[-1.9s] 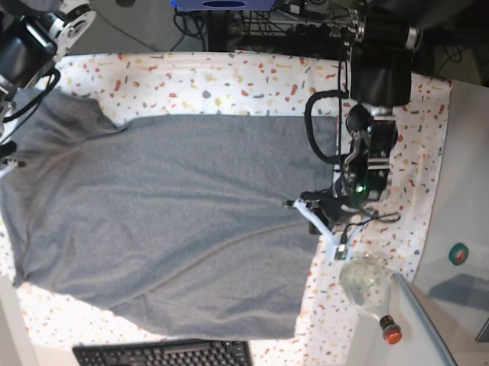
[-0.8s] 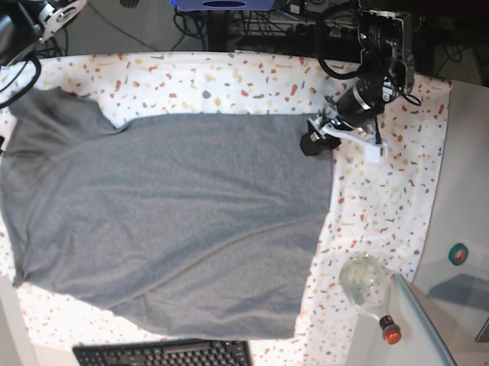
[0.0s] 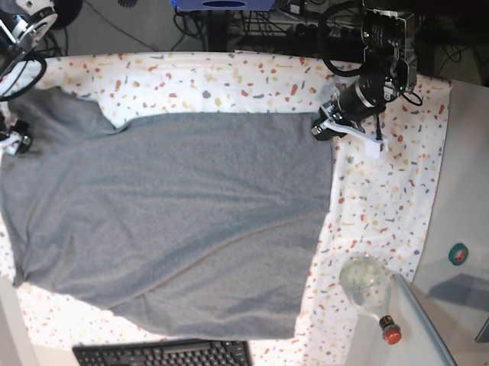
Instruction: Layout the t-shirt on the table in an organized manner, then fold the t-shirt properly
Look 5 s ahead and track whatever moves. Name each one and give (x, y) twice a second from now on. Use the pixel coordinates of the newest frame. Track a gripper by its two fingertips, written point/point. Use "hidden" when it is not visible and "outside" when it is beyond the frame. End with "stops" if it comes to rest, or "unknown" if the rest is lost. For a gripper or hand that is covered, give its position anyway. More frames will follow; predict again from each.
grey t-shirt: (163, 215) (163, 215) (165, 206) (167, 197) (168, 202) (167, 217) (167, 226) stops
robot's left gripper: (318, 136)/(317, 136) (320, 135)/(319, 136) (324, 136)/(324, 137) (329, 104)/(328, 104) (323, 156)/(323, 156) (322, 196)/(321, 197) (321, 193)/(320, 193) (319, 203)/(318, 203) (385, 184)/(360, 211) (396, 139)/(375, 156) (380, 141)/(377, 143)
robot's right gripper: (24, 151)/(6, 141) (22, 143)/(13, 138) (6, 136)/(6, 135) (2, 124)/(1, 124) outside (13, 209)/(12, 208) (11, 220)/(11, 220) (1, 220)/(1, 220) outside (31, 166)/(11, 156) (25, 156)/(23, 155)

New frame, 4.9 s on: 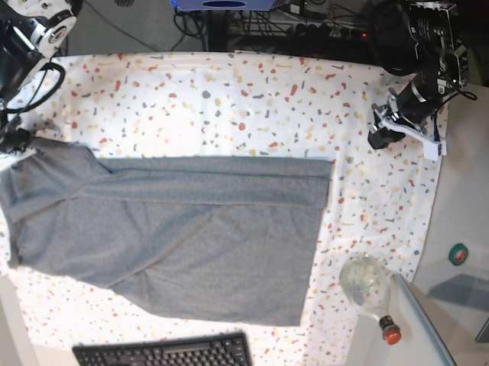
grey t-shirt: (166, 229) (168, 230) (169, 231) (169, 232) (169, 232) (169, 232) (169, 232) (169, 232) (169, 232) (166, 224) (160, 238)
robot's left gripper: (383, 141)/(373, 146) (375, 143)/(375, 143) (386, 127)/(359, 140) (344, 147)/(321, 160) (332, 160)/(318, 166) (329, 161)/(322, 164) (324, 162)/(323, 163) (325, 162)/(324, 163) (325, 163)/(324, 164) (329, 161)/(328, 161) (340, 230)/(339, 231)
robot's right gripper: (24, 156)/(23, 156) (25, 222)/(23, 221) (39, 267)/(24, 260) (15, 225)/outside (1, 201)/outside (1, 201)/outside outside (6, 186)/outside (4, 190)/outside outside outside

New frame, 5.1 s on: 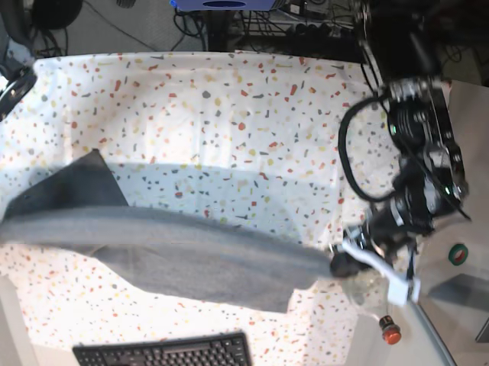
grey t-shirt: (159, 242) (144, 294) (129, 346) (146, 251) (162, 197) (170, 179) (171, 174) (172, 172) (172, 170) (174, 172) (176, 170)
robot's left gripper: (339, 266)/(338, 266) outside outside (310, 186)/(309, 187) (361, 145)/(360, 145) (362, 103)/(361, 103) (364, 94)/(363, 94) (417, 89)/(389, 101) (350, 186)/(350, 186) (343, 183)/(343, 183) (354, 181)/(354, 181)
robot's right gripper: outside outside outside outside outside (5, 110)/(4, 110) (6, 105)/(5, 105) outside (6, 193)/(6, 193) (2, 198)/(1, 198) (13, 228)/outside

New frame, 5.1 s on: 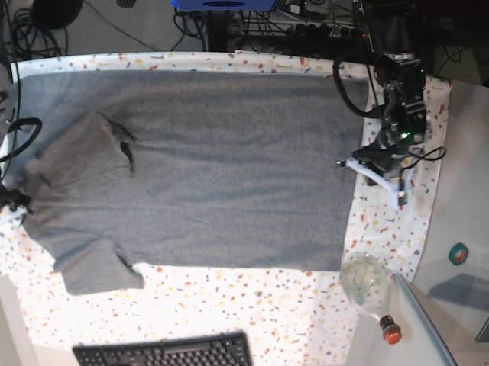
robot's left gripper: (367, 181)/(367, 181) (383, 168)/(383, 168) (384, 166)/(384, 166) (383, 165)/(383, 165) (384, 167)/(384, 167) (391, 163)/(391, 164) (406, 162)/(406, 162) (405, 160)/(405, 160) (388, 202)/(354, 207) (350, 215)/(329, 220) (341, 202)/(340, 202)
robot's right gripper: (19, 224)/(0, 215) (15, 200)/outside (11, 199)/(10, 198) (16, 203)/(15, 203) (35, 172)/(22, 169) (41, 232)/(25, 224) (45, 218)/(29, 208) (43, 217)/(42, 216) (38, 238)/(38, 238) (39, 238)/(38, 237) (39, 234)/(39, 234)

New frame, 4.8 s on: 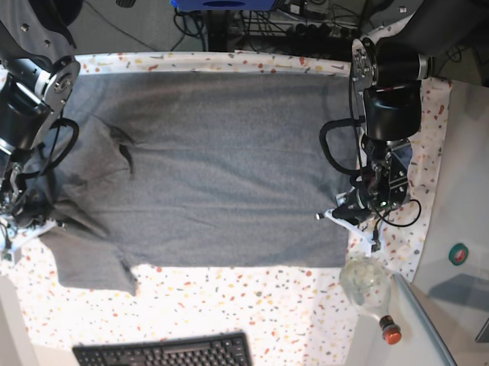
grey t-shirt: (184, 172) (184, 166) (183, 161) (183, 159) (183, 161) (183, 163) (182, 168) (181, 166) (179, 157) (177, 147) (176, 138)
robot's left gripper: (339, 215)/(338, 216) (348, 192)/(347, 192) (353, 159)/(343, 160) (389, 190)/(356, 205) (365, 196)/(335, 210) (348, 208)/(347, 209) (352, 252)/(351, 252) (338, 248)/(337, 248) (341, 222)/(340, 223) (355, 202)/(354, 202) (358, 188)/(357, 188)
robot's right gripper: (39, 235)/(39, 234) (39, 235)/(39, 234) (40, 234)/(39, 234) (43, 236)/(42, 236) (51, 239)/(50, 238) (50, 242)/(49, 242) (35, 261)/(34, 261) (29, 252)/(28, 252) (22, 236)/(21, 235) (10, 212)/(9, 212) (23, 187)/(22, 187)

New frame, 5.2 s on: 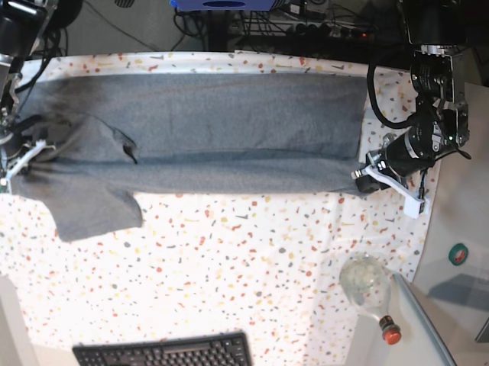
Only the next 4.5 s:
robot's left gripper: (362, 186)/(361, 187) (352, 176)/(351, 176) (354, 177)/(353, 177) (392, 188)/(363, 196) (394, 175)/(394, 175) (440, 140)/(440, 140) (438, 139)/(438, 139) (440, 135)/(440, 135) (443, 149)/(443, 149) (424, 151)/(424, 151)
robot's right gripper: (23, 178)/(23, 178) (24, 166)/(23, 166) (35, 156)/(33, 156) outside (36, 241)/(36, 241) (65, 231)/(36, 225) (57, 223)/(56, 223) (48, 216)/(47, 216) (75, 148)/(74, 148) (86, 147)/(67, 144)

